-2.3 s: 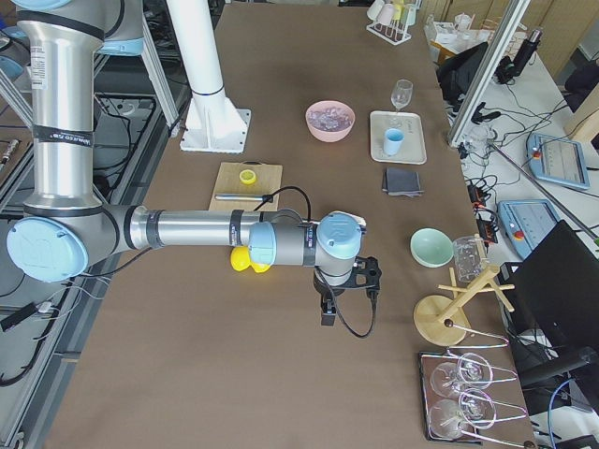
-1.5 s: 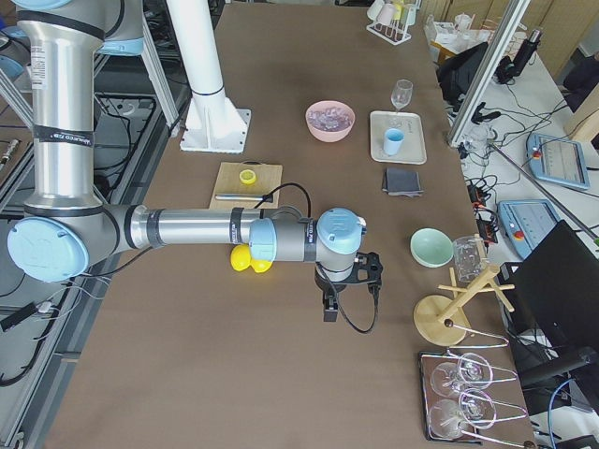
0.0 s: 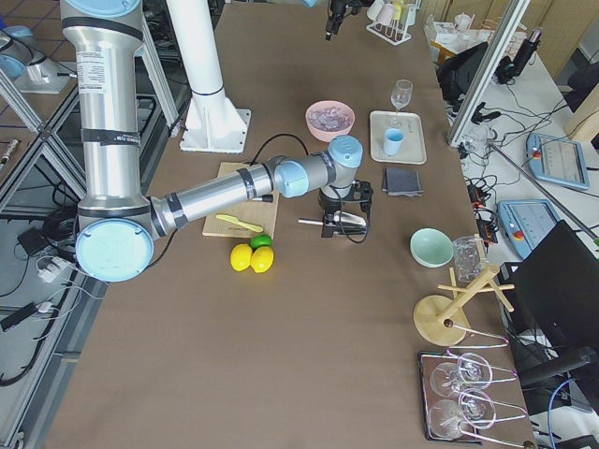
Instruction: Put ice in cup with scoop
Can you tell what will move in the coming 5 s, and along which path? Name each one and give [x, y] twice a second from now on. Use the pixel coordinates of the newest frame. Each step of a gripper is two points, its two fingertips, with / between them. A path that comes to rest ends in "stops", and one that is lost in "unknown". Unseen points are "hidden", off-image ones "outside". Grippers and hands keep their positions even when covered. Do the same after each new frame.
metal ice scoop: [342, 224] [342, 224] [342, 224] [342, 224] [342, 224] [342, 224] [342, 224] [342, 225] [347, 215] [353, 205] [354, 199]
robot's left gripper: [335, 35]/[328, 40] [325, 58]/[312, 60] [323, 74]/[308, 74] [321, 89]/[304, 87] [317, 102]/[299, 103] [321, 105]/[302, 108] [324, 108]/[305, 111] [325, 109]/[306, 112] [328, 107]/[310, 111] stops
robot's right gripper: [324, 211]/[325, 236] [319, 207]/[319, 229] [316, 212]/[314, 232] [310, 214]/[308, 230] [308, 216]/[307, 228] [307, 218]/[306, 228] [307, 219]/[306, 227] [306, 221]/[305, 226] [305, 213]/[305, 218] [315, 212]/[316, 216] [325, 212]/[329, 216]

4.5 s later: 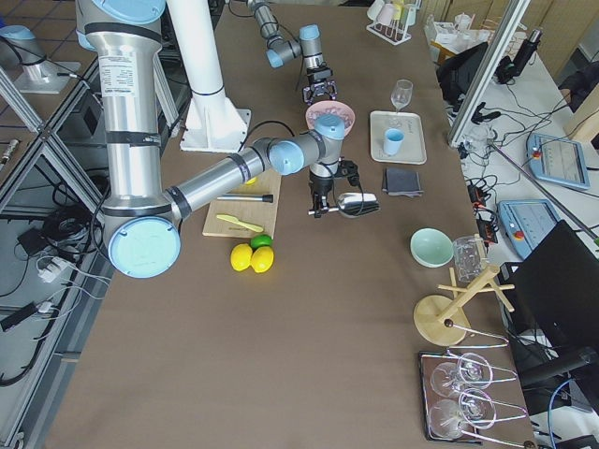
metal ice scoop: [353, 205] [354, 199] [354, 193] [351, 180] [342, 152] [332, 125] [322, 116] [321, 117] [318, 117] stops
robot's right gripper: [315, 212]/[317, 217] [325, 212]/[329, 216] [329, 204]/[334, 207] [330, 199]/[336, 202] [327, 176]/[334, 178] [315, 135]/[321, 136] [305, 115]/[310, 116] [309, 114]/[315, 116] [310, 116]/[315, 118] [304, 114]/[310, 115] [303, 113]/[309, 114]

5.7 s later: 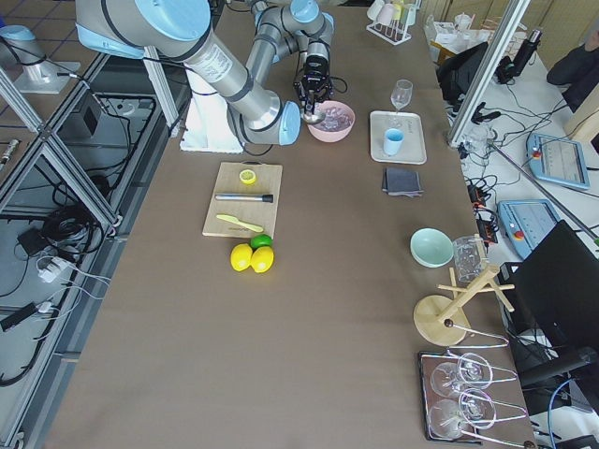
metal ice scoop: [314, 115] [318, 116] [321, 116] [323, 118] [324, 119] [325, 120] stops
robot's right gripper: [306, 114]/[312, 114] [310, 114]/[316, 115] [315, 115]/[321, 115] [316, 115]/[322, 115] [317, 117]/[323, 118] [318, 124]/[323, 125] [317, 130]/[323, 130] [317, 130]/[323, 131] [318, 136]/[323, 136] stops

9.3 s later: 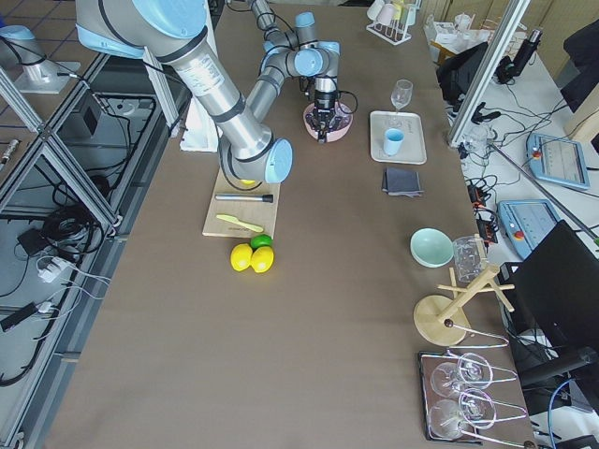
metal ice scoop: [324, 120] [328, 116] [332, 112] [338, 108] [349, 103] [360, 99] [367, 102] [372, 110] [377, 115] [380, 119] [379, 121]
robot's left gripper: [331, 96]/[312, 101] [331, 96]/[312, 101] [330, 96]/[312, 101] [330, 95]/[311, 100] [327, 90]/[309, 95] [326, 90]/[307, 94] [323, 92]/[304, 97] [323, 91]/[305, 96] [325, 79]/[308, 83] [326, 66]/[310, 70] [328, 46]/[316, 52]
robot's right gripper: [319, 141]/[325, 142] [323, 140]/[328, 141] [327, 137]/[333, 138] [329, 130]/[334, 131] [327, 126]/[332, 128] [332, 122]/[337, 124] [338, 129]/[341, 132] [339, 131]/[342, 134] [349, 126]/[351, 129] [347, 122]/[349, 126] [345, 123]/[348, 126]

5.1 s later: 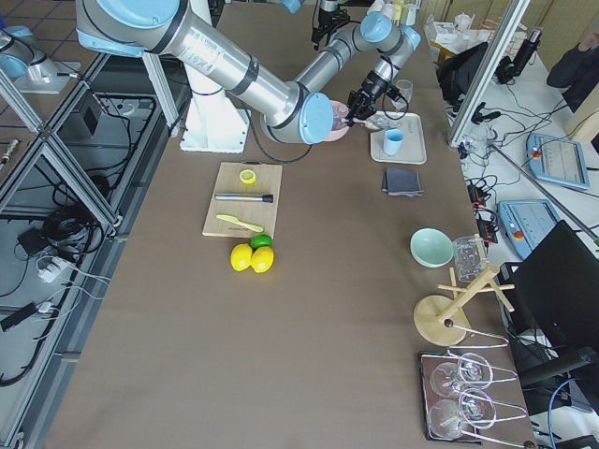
robot's left gripper: [328, 43]/[317, 50] [324, 19]/[318, 27] [320, 3]/[318, 13] outside/[319, 3] outside stops
robot's right gripper: [345, 123]/[348, 126] [349, 123]/[353, 126] [350, 126]/[354, 129] [350, 126]/[354, 129] [351, 120]/[355, 123] [351, 122]/[355, 125] [352, 121]/[356, 124] [350, 128]/[355, 130] [351, 124]/[355, 126] [351, 125]/[356, 128] [354, 130]/[358, 133]

